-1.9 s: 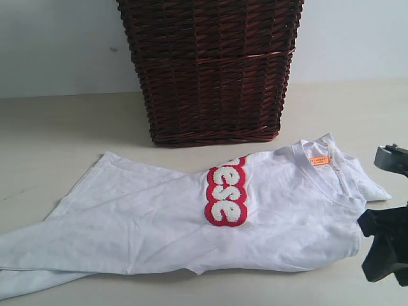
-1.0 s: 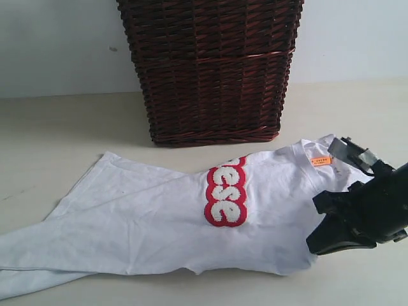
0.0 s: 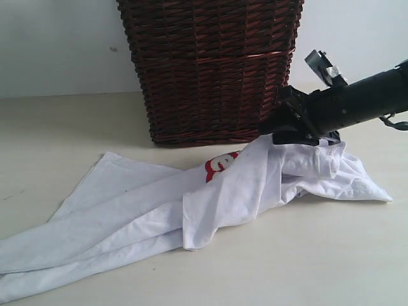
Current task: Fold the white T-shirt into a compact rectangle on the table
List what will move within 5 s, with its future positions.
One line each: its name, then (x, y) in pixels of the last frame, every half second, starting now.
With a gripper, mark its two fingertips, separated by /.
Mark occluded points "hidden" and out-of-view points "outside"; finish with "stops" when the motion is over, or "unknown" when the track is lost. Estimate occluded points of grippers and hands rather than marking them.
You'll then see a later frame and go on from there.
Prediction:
white T-shirt with red lettering: (188, 204) (188, 204) (188, 204) (190, 206) (193, 209) (204, 225) (214, 247) (214, 257) (214, 258) (207, 255) (197, 250)
robot's left gripper: outside outside outside outside outside outside outside/(7, 160) (16, 148)/(51, 160) (89, 163)/(109, 171) (133, 184)/(133, 184) (85, 186)/(86, 186)
robot's right gripper: (258, 128)/(273, 139) (284, 176)/(304, 182) (268, 185)/(289, 186) (258, 201)/(272, 202) (261, 197)/(262, 197) (310, 196)/(311, 196) outside outside outside outside outside

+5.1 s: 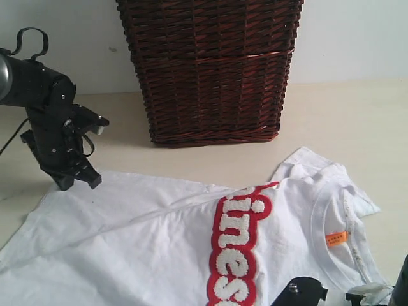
white T-shirt with red lettering: (194, 249) (185, 249) (188, 249) (201, 249) (201, 249) (201, 249) (201, 249) (202, 249) (203, 249) (203, 249) (205, 245)
robot's left gripper: (68, 189)/(68, 190) (44, 189)/(45, 189) (29, 145)/(30, 145) (88, 145)/(94, 147) (86, 147)/(95, 149) (85, 145)/(93, 147) (84, 143)/(93, 146) (84, 143)/(93, 145) (85, 144)/(93, 147) (85, 144)/(93, 147) (86, 135)/(87, 135)
robot's right gripper: outside outside/(373, 303) (364, 298)/(364, 298) (359, 235)/(388, 225) (333, 238)/(362, 234) (345, 241)/(366, 237) (322, 224)/(323, 224) (351, 279)/(351, 279) outside (401, 221)/(407, 218) (339, 198)/(339, 198)

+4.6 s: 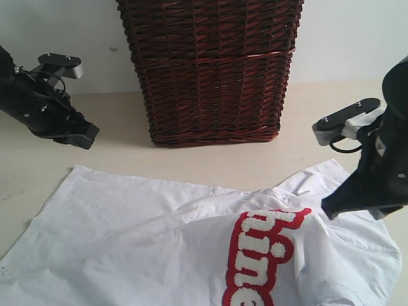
white T-shirt with red lettering: (203, 249) (205, 244) (207, 239) (203, 236) (199, 234) (192, 232) (188, 231) (189, 231) (194, 231) (217, 229) (240, 229)
robot's left gripper: (85, 144)/(93, 147) (86, 130)/(86, 130) (77, 101)/(77, 101) (72, 113)/(72, 113) (87, 192)/(88, 192) (47, 168)/(47, 168) (56, 139)/(56, 139) (56, 94)/(57, 95) (26, 88)/(26, 88) (26, 83)/(27, 83) (35, 84)/(35, 84)
robot's right gripper: (378, 215)/(379, 215) (334, 189)/(334, 189) (332, 154)/(333, 154) (314, 136)/(314, 136) (322, 139)/(322, 139) (322, 161)/(322, 161) (326, 124)/(326, 124) (325, 188)/(325, 188) (375, 267)/(375, 267) (400, 233)/(400, 233) outside

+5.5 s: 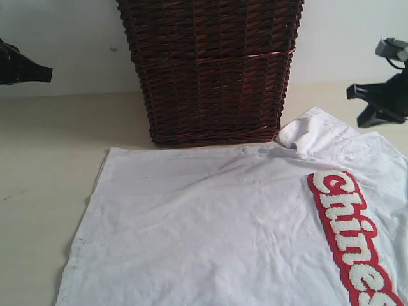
white T-shirt with red lettering: (249, 228) (249, 228) (249, 228) (248, 228) (239, 229) (221, 231) (210, 233) (201, 235) stops
dark brown wicker basket: (212, 68) (205, 68) (179, 69) (152, 70) stops
robot's left gripper: (33, 70)/(34, 70) (31, 56)/(32, 56) (22, 51)/(23, 51) (117, 185)/(117, 185) (74, 243)/(74, 243) (31, 264)/(31, 264) (17, 246)/(17, 247) outside/(12, 267) outside (7, 246)/outside (11, 239)/outside
robot's right gripper: (361, 125)/(362, 125) (305, 74)/(306, 74) (237, 78)/(237, 78) (330, 132)/(330, 132) (345, 94)/(345, 94) (354, 109)/(354, 109) (358, 106)/(358, 106) (349, 103)/(349, 103) (346, 94)/(346, 94) (345, 93)/(345, 93) (343, 97)/(343, 97)

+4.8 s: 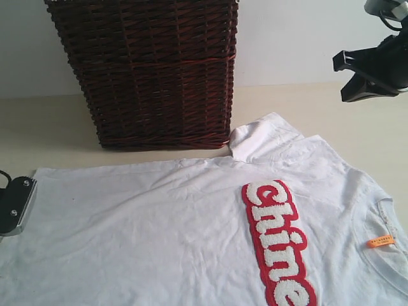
robot's left gripper: (8, 238)/outside (10, 252)/outside (5, 254)/outside (12, 255)/outside (12, 255)/outside (12, 255)/outside (9, 256)/outside (11, 256)/outside (11, 255)/outside (11, 255)/outside (11, 264)/outside
robot's right gripper: (343, 96)/(343, 96) (342, 97)/(343, 97) (338, 94)/(338, 94) (336, 95)/(336, 95) (335, 95)/(335, 95) (376, 135)/(376, 134) (385, 212)/(377, 154) outside/(397, 218) (404, 271)/(380, 220) stops

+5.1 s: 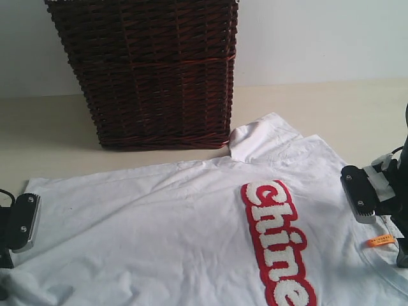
white T-shirt with red lettering: (200, 236) (200, 236) (200, 236) (200, 236) (200, 236) (202, 236) (204, 237) (204, 236) (205, 235) (206, 233) (212, 225)
robot's left gripper: (10, 273)/(2, 303) (11, 277)/(11, 280) (11, 277)/(10, 280) (11, 278)/(11, 281) (11, 278)/(10, 281) (11, 277)/(11, 280) (11, 277)/(11, 280) (11, 277)/(10, 280) (11, 277)/(11, 280) (21, 271)/(21, 274) outside
robot's right gripper: (404, 271)/(380, 221) (404, 271)/(380, 221) (401, 271)/(379, 221) (376, 269)/(365, 221) outside/(388, 220) outside/(394, 230) (401, 249)/(399, 245) (386, 241)/(385, 237) (379, 239)/(378, 236) (380, 214)/(380, 211) outside

